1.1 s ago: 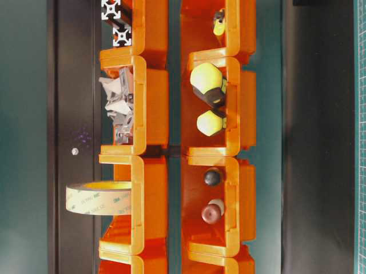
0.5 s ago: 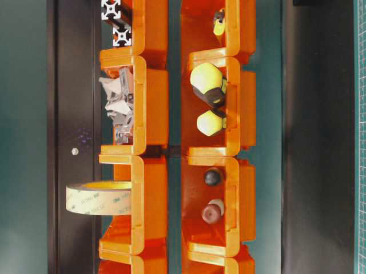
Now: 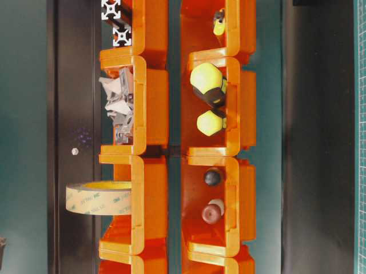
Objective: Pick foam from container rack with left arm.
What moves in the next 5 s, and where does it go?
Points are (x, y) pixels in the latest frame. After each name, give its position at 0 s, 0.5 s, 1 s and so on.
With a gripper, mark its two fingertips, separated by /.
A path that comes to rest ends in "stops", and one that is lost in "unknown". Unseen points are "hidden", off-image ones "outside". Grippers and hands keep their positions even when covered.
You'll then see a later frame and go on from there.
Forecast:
roll of 3M foam tape: (105, 198) (105, 198) (105, 198) (105, 199) (91, 199) (57, 198) (22, 197) (48, 199) (169, 204) (251, 205) (261, 201)
black robot gripper: (0, 220)/(4, 239) (0, 212)/(38, 240) (28, 192)/(76, 222) (45, 176)/(90, 209) (50, 166)/(88, 197) (37, 164)/(63, 188) (24, 163)/(37, 179) (68, 176)/(75, 189) (203, 211)/(215, 231) (292, 224)/(307, 246) (295, 207)/(318, 227)

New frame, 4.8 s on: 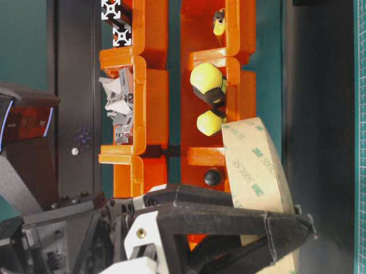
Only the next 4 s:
black robot gripper: (299, 210)/(315, 227) (288, 202)/(325, 227) (254, 212)/(272, 245) outside outside outside outside outside outside

